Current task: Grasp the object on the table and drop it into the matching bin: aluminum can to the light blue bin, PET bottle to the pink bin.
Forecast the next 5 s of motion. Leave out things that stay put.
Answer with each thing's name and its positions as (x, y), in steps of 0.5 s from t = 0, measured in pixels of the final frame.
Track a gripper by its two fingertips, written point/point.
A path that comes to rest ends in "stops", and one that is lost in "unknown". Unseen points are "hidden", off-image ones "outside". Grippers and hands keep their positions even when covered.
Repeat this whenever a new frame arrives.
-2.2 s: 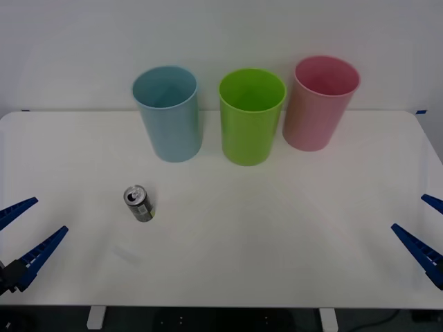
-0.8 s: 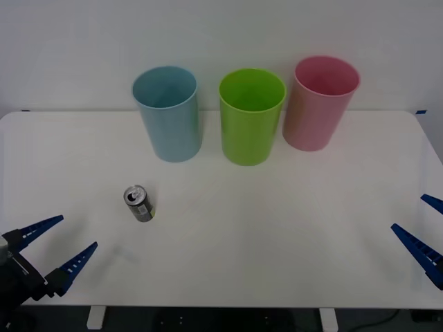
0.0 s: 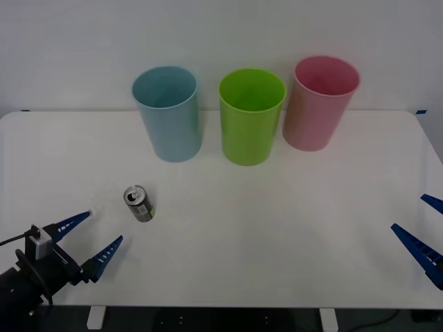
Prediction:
black aluminum can: (139, 203) (139, 203) (139, 203) (139, 203) (139, 203) (138, 202) (133, 199) (127, 195) (113, 181) (97, 163) (97, 122)
robot's left gripper: (119, 236)/(89, 214) (134, 225)/(104, 205) (145, 218)/(115, 199) (154, 210)/(124, 192) (160, 206)/(131, 188) (155, 202)/(137, 192) (146, 197)/(144, 196) (139, 191)/(137, 190) (122, 179)/(120, 178) (106, 157)/(105, 156) (109, 117)/(107, 116)

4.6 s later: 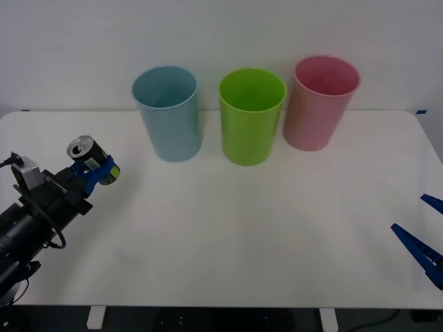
black aluminum can: (93, 160) (98, 112) (105, 69) (126, 59) (143, 51) (152, 48) (154, 48) hidden hidden hidden hidden
robot's left gripper: (106, 152)/(104, 151) (110, 108)/(108, 107) (118, 62)/(115, 61) (139, 53)/(137, 52) (156, 46)/(154, 45) (161, 44)/(159, 44) (171, 46)/(153, 41) (180, 48)/(146, 38) (168, 54)/(136, 46) (131, 81)/(100, 69) (87, 125)/(57, 108)

